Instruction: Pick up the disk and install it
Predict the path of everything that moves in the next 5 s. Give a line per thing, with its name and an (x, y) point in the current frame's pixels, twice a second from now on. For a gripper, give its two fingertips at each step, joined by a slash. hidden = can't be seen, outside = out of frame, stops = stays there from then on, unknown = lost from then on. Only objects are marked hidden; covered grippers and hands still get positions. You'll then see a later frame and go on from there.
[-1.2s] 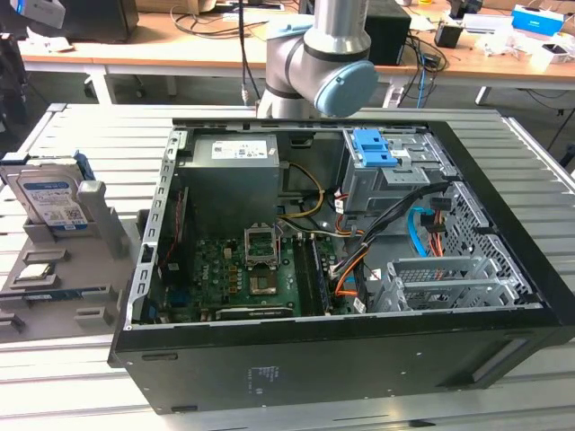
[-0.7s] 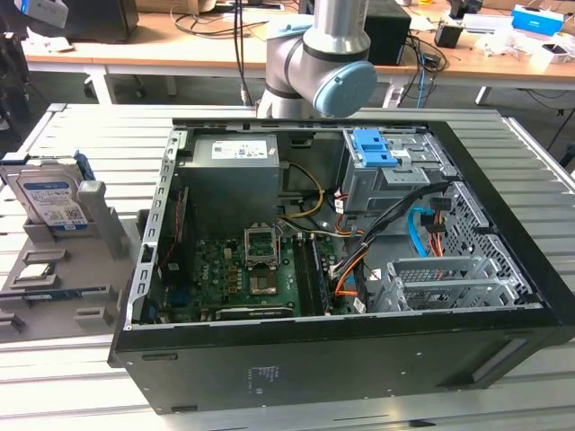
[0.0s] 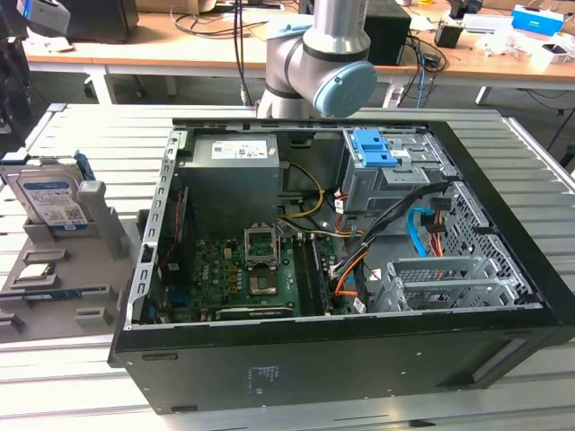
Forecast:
black robot gripper: (3, 153)/(16, 134) (7, 161)/(20, 142) (11, 169)/(23, 150) (15, 177)/(27, 158) (19, 184)/(31, 165) (22, 189)/(34, 170) (26, 195)/(38, 176) (28, 193)/(35, 179) stops

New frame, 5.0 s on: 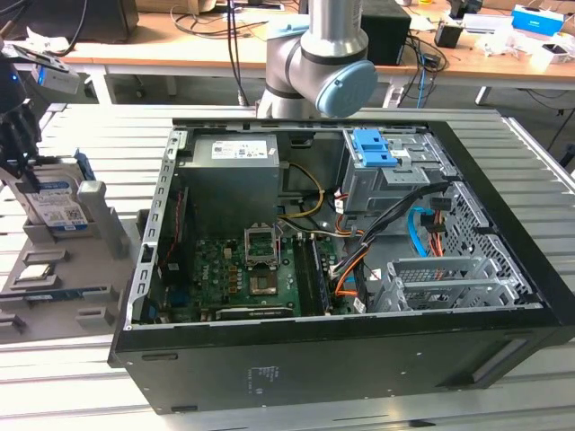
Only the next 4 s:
hard disk in blue caddy: (53, 196) (52, 193) (51, 190) (50, 188) (49, 185) (47, 182) (46, 178) (44, 175) (43, 171)
black robot gripper: (29, 192)/(34, 181) (27, 189)/(33, 178) (26, 186)/(31, 176) (24, 183)/(29, 173) (22, 181)/(28, 170) (20, 177)/(26, 166) (18, 173)/(24, 162) (15, 169)/(21, 158) (13, 165)/(19, 154)

